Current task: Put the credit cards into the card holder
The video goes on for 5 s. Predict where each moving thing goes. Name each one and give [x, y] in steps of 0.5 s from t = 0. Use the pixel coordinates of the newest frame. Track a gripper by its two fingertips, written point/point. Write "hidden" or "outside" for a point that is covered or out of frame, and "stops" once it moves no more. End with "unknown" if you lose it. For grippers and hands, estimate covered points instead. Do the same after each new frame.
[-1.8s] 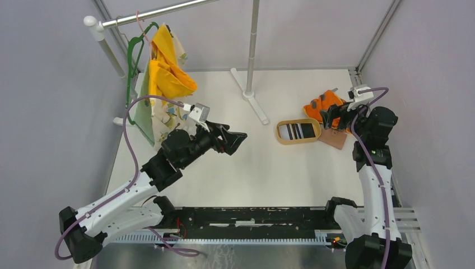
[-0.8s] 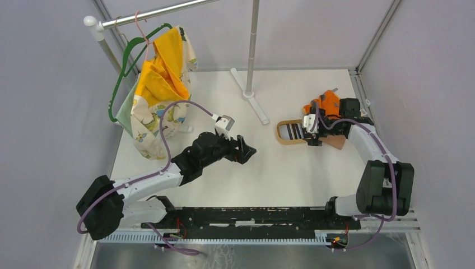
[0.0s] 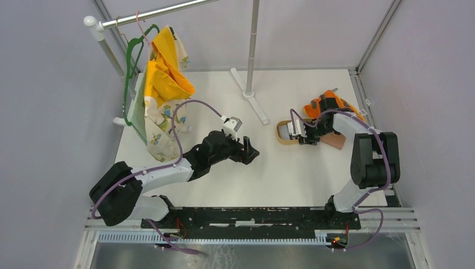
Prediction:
oval wooden tray: [298, 132] [296, 131] [266, 143] [251, 149] stops
brown leather card holder: [333, 137] [333, 137] hidden hidden [332, 137] [332, 137] [316, 151] [288, 175] [281, 182] [278, 181] [276, 180]
robot's left gripper: [244, 146]/[258, 152] [245, 145]/[259, 151] [235, 139]/[249, 144] [216, 140]/[233, 144] [226, 143]/[241, 148] [230, 143]/[244, 148] [232, 144]/[246, 150] [235, 157]/[246, 162] [249, 183]/[257, 186] [265, 186]/[274, 185] [270, 182]/[270, 182]
robot's right gripper: [300, 143]/[298, 135] [294, 141]/[294, 141] [269, 156]/[269, 156] [251, 165]/[245, 151] [312, 144]/[320, 128] [330, 142]/[342, 132] [324, 149]/[330, 142] [287, 177]/[286, 168] [278, 170]/[273, 151] [280, 174]/[276, 157] [281, 174]/[277, 157]

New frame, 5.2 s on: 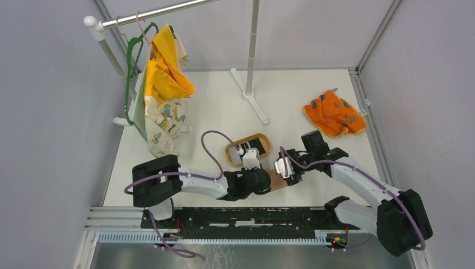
brown leather card holder: [275, 180] [274, 179] [273, 179] [272, 179] [272, 179] [272, 179] [274, 179] [276, 173] [277, 175] [284, 166] [284, 167]
robot's left gripper: [265, 179]/[265, 179] [260, 178]/[260, 178] [261, 179]/[261, 179] [261, 180]/[261, 180] [261, 180]/[261, 180] [261, 180]/[261, 180] [261, 180]/[261, 180] [255, 173]/[267, 179] [254, 176]/[266, 183] [257, 181]/[264, 185] [264, 178]/[267, 180]
robot's right gripper: [281, 178]/[276, 161] [274, 182]/[272, 175] [271, 181]/[269, 173] [271, 179]/[270, 173] [270, 177]/[269, 172] [270, 171]/[270, 171] [275, 163]/[275, 163] [279, 159]/[279, 159] [284, 157]/[284, 157] [301, 149]/[301, 149] [311, 154]/[316, 146]

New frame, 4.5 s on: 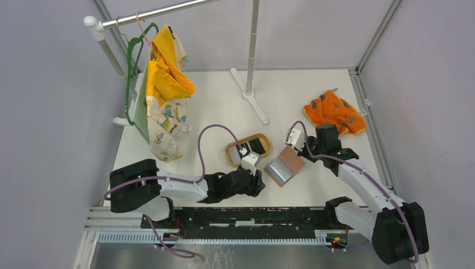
robot's left gripper: [258, 181]/[264, 184] [264, 178]/[268, 180] [265, 175]/[268, 176] [268, 175]/[274, 177] [270, 176]/[281, 178] [272, 175]/[280, 176] [275, 174]/[281, 174] [273, 173]/[280, 173] [281, 171]/[287, 173] [296, 166]/[302, 167] [295, 167]/[299, 167]
robot's right gripper: [302, 150]/[302, 150] [311, 152]/[317, 142] [282, 155]/[282, 151] [294, 162]/[295, 160] [293, 164]/[294, 162] [291, 167]/[291, 164] [288, 171]/[288, 168] [285, 173]/[285, 170] [289, 161]/[290, 157] [300, 145]/[305, 139] [300, 145]/[305, 138]

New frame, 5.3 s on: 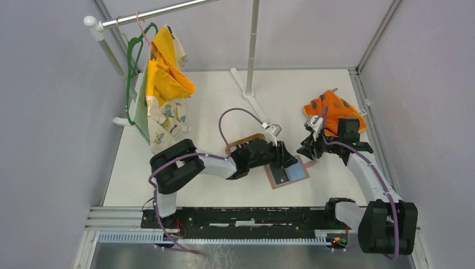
brown leather card holder: [287, 172] [287, 172] [282, 172] [273, 176] stops
robot's left gripper: [293, 159]/[297, 161] [267, 151]/[272, 154] [241, 148]/[250, 151] [237, 148]/[246, 151] [225, 145]/[237, 145] [219, 152]/[229, 151] [222, 156]/[228, 155] [227, 158]/[230, 157] stops
robot's right gripper: [297, 150]/[300, 144] [291, 171]/[291, 163] [285, 179]/[283, 174] [275, 185]/[271, 179] [265, 159]/[263, 137] [244, 146]/[255, 136] [241, 147]/[252, 142] [239, 150]/[249, 145] [237, 153]/[243, 151] [239, 151]/[247, 147] [236, 153]/[243, 151]

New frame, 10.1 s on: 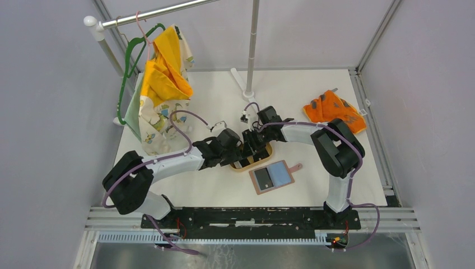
black credit card: [260, 152] [260, 152] [260, 152] [262, 152] [258, 151] [258, 150] [258, 148] [258, 147] [260, 146] [261, 143] [263, 135]
robot's left gripper: [232, 159]/[241, 156] [233, 159]/[242, 155] [237, 157]/[246, 154] [242, 155]/[251, 152] [246, 151]/[254, 148] stops
robot's right gripper: [242, 157]/[245, 155] [243, 157]/[247, 155] [244, 156]/[248, 154] [245, 154]/[250, 152] [246, 151]/[252, 149] [247, 150]/[253, 149] [249, 149]/[252, 149] [250, 149]/[254, 148] [252, 149]/[256, 148] [254, 147]/[254, 147] [260, 135]/[260, 135]

